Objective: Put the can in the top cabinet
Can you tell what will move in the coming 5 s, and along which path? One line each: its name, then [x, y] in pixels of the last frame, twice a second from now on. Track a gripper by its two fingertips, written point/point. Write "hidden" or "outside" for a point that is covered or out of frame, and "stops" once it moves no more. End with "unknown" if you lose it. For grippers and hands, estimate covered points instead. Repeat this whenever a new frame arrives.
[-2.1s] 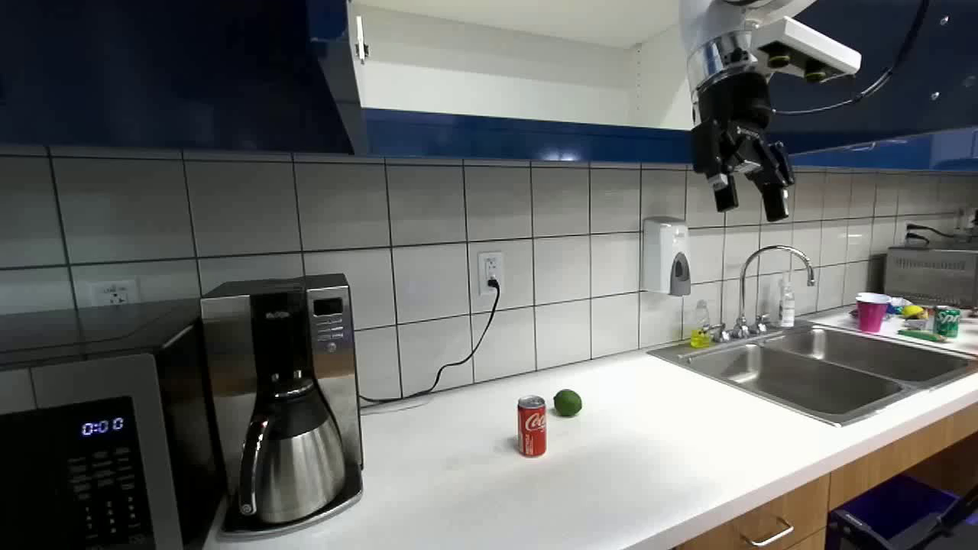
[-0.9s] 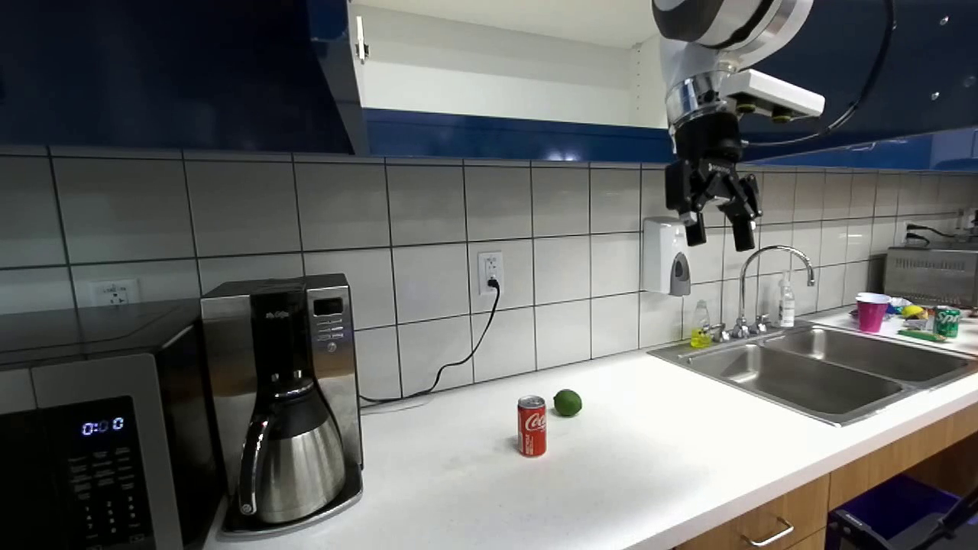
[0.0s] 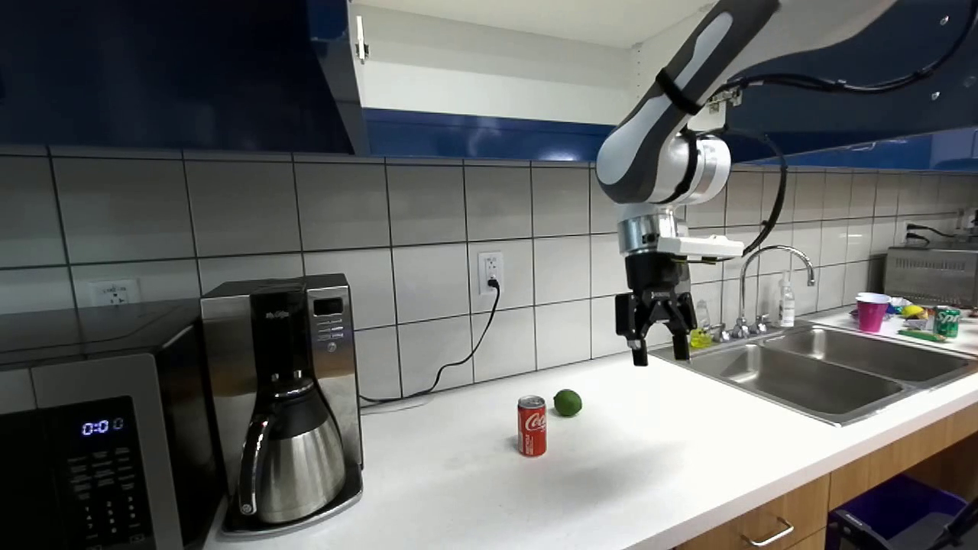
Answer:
red Coca-Cola can: [532, 426] [532, 426] [532, 426] [532, 426] [532, 426] [532, 426] [532, 426] [530, 426] [539, 423] [562, 399] [585, 374]
gripper: [681, 358]/[645, 365] [653, 410]/[621, 423] [619, 433]/[588, 449] [582, 424]/[551, 438] [563, 419]/[531, 432] [550, 415]/[518, 428] [546, 411]/[514, 423] [540, 414]/[519, 423] [550, 412]/[527, 419] [572, 389]/[548, 394] [594, 363]/[569, 368]

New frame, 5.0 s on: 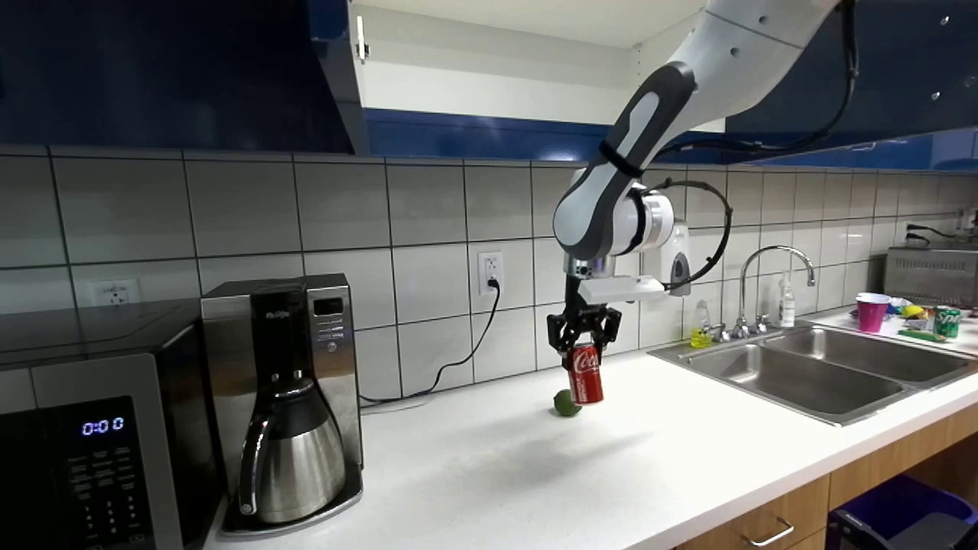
red Coca-Cola can: [585, 374] [596, 293] [607, 212] [588, 135] [560, 91] [536, 57] [528, 65] [522, 75] [521, 82] [520, 87] [521, 90]
gripper: [594, 363]/[569, 368] [612, 299]/[584, 303] [618, 207]/[588, 207] [602, 120]/[571, 115] [576, 60]/[544, 51] [550, 56]/[519, 47] [541, 64]/[511, 57] [538, 73]/[509, 67] [535, 86]/[506, 81] stops

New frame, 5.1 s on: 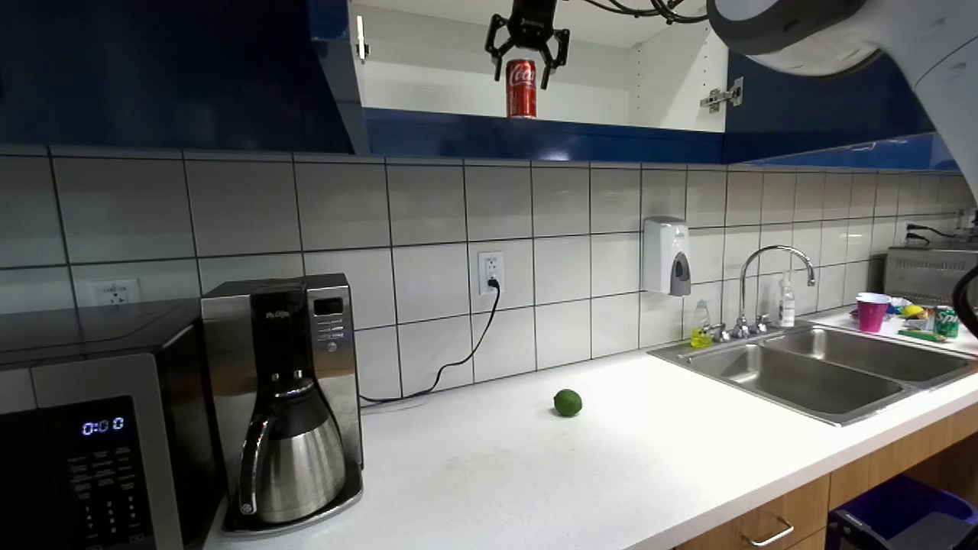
gripper: [542, 89]/[499, 82] [541, 90]/[499, 83] [543, 84]/[500, 77] [551, 75]/[508, 67] [564, 61]/[519, 53] [572, 47]/[525, 37] [591, 17]/[541, 5] outside outside [664, 24]/[607, 11] [677, 102]/[624, 93]

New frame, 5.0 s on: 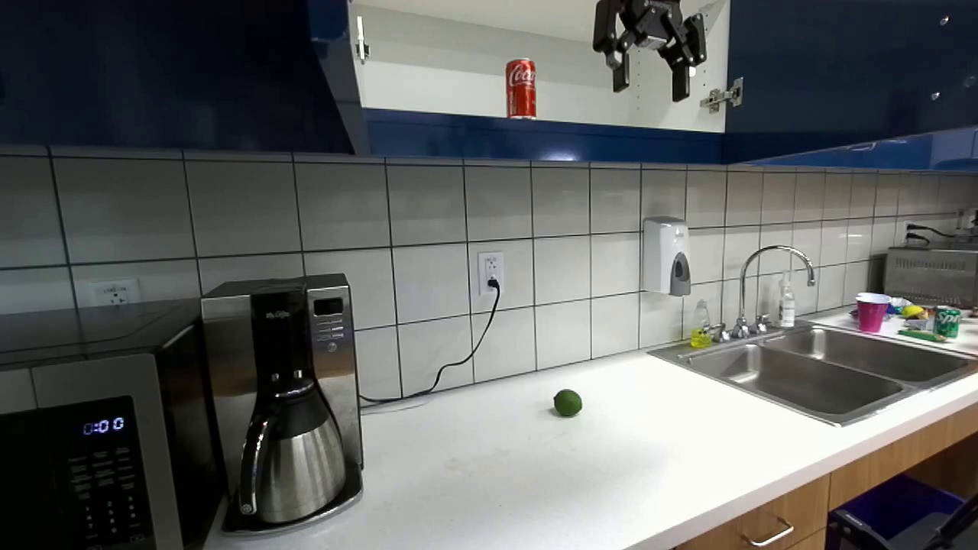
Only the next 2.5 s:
gripper: [677, 102]/[624, 93] [692, 195]/[643, 192] [691, 233]/[642, 233] [691, 240]/[643, 241] stops

